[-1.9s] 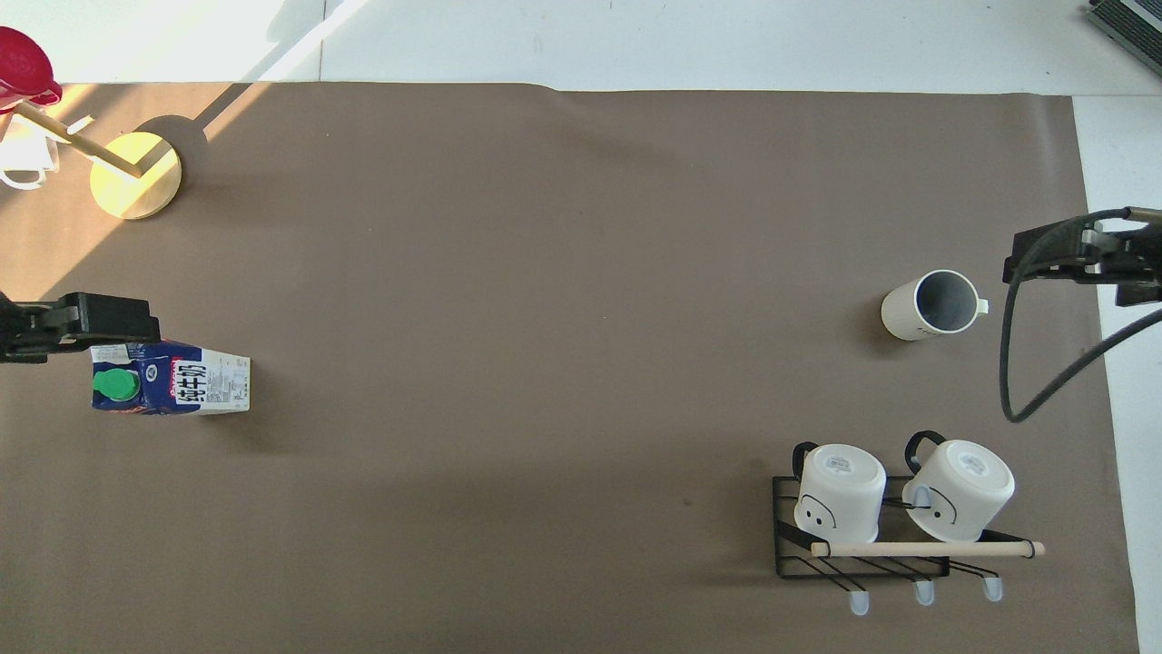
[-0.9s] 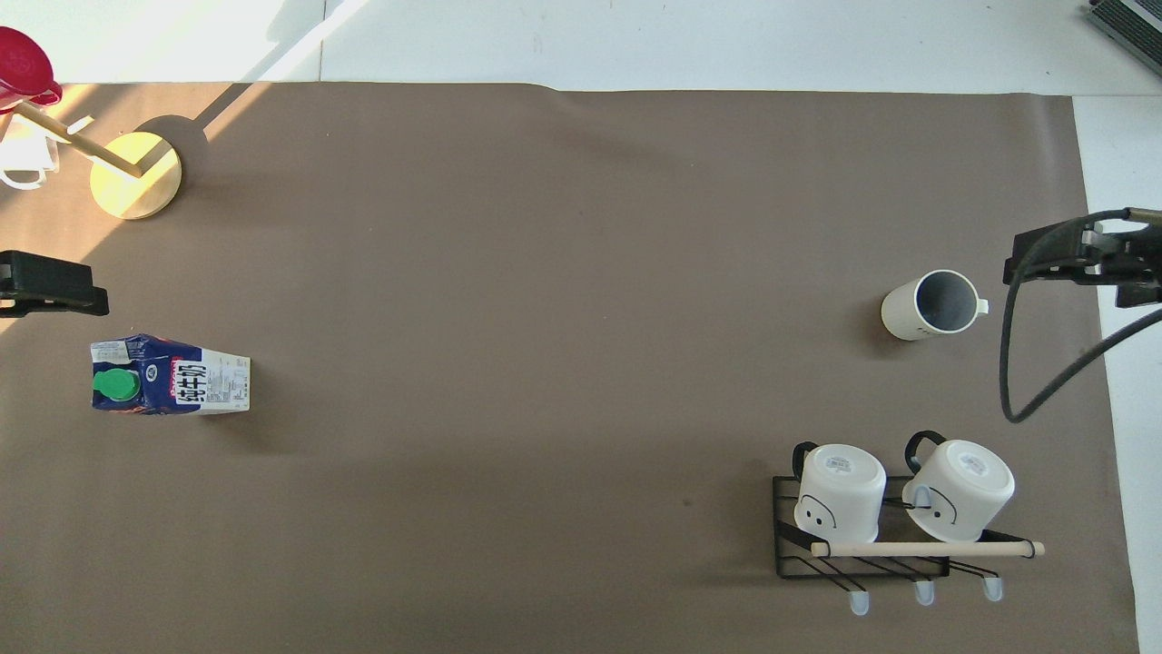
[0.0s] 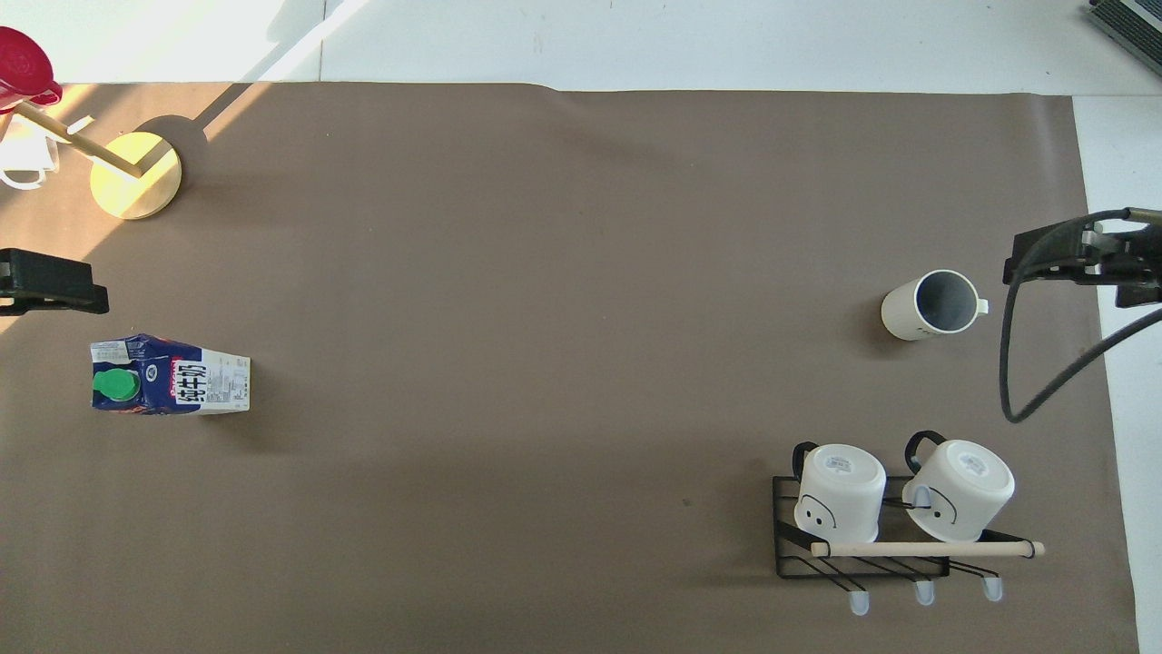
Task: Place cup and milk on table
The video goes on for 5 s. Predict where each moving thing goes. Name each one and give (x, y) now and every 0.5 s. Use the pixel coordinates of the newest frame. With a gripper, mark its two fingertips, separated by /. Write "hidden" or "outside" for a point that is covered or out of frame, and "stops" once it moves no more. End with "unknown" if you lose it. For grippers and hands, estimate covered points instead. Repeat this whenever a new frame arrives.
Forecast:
robot's right gripper: (1121, 292)/(1014, 271) (1122, 292)/(1015, 271) (1130, 292)/(1023, 270) (1124, 279)/(1020, 257) (1105, 281)/(1007, 260) (1028, 289)/(944, 272) (983, 299)/(910, 284) (963, 298)/(895, 286) (944, 312)/(885, 302) (914, 309)/(905, 308) (900, 295)/(897, 295)

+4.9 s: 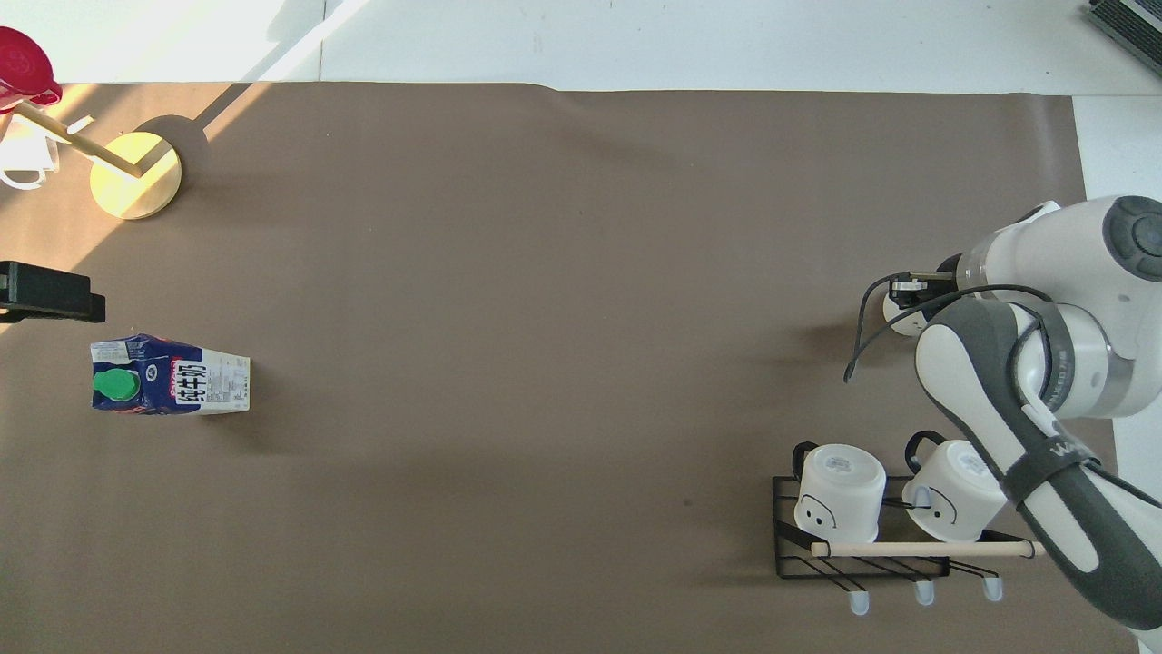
white cup with grey interior: (931, 302) (808, 285) hidden hidden hidden hidden (566, 360) stops
blue milk carton with green cap: (169, 376) (169, 376) (169, 376) (169, 376) (169, 376) (169, 376) (169, 376) (171, 376) (174, 365) (269, 350) (387, 356)
robot's left gripper: (90, 308)/outside (90, 308)/outside (89, 313)/outside (99, 356)/outside (101, 387)/(7, 384) (134, 383)/(47, 371) (158, 387)/(76, 375) (154, 385)/(94, 376) (138, 370)/(102, 366) (260, 350)/(222, 350) (389, 350)/(353, 351)
robot's right gripper: (907, 300)/(904, 300) (777, 277)/(773, 277) (611, 319)/(607, 318) (542, 359)/(538, 359) (551, 357)/(528, 353) (572, 352)/(508, 339) (644, 299)/(571, 273) (779, 250)/(703, 212) (982, 242)/(892, 207) (1074, 252)/(975, 221) (1086, 276)/(984, 247)

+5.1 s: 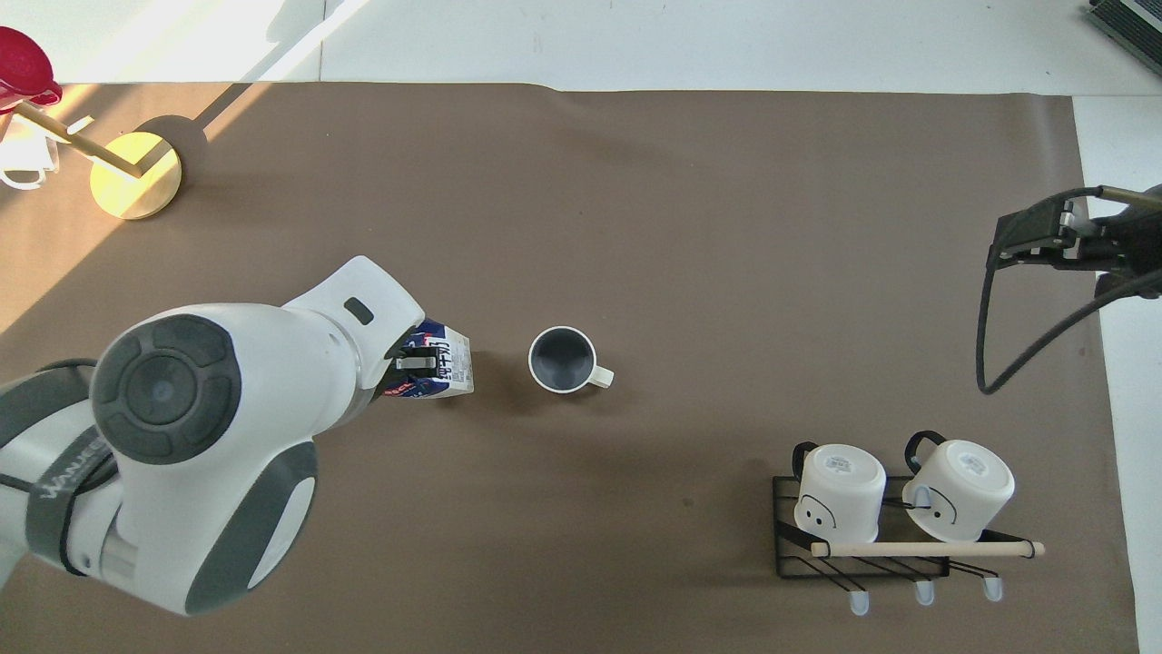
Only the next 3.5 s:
blue milk carton with green cap: (419, 358) (445, 360) stops
robot's left gripper: (411, 355)/(375, 356) (441, 358)/(405, 361) (456, 361)/(422, 363) (458, 357)/(384, 361) (350, 331)/(254, 337) (196, 320)/(89, 327) (117, 331)/(3, 338) (102, 340)/outside
robot's right gripper: (1101, 286)/(998, 258) (1106, 305)/(1001, 278) (1105, 305)/(1000, 278) (1105, 305)/(1000, 278) (1108, 305)/(1003, 278) (1108, 305)/(1003, 278) (1121, 304)/(1016, 276) (1131, 295)/(1024, 271)

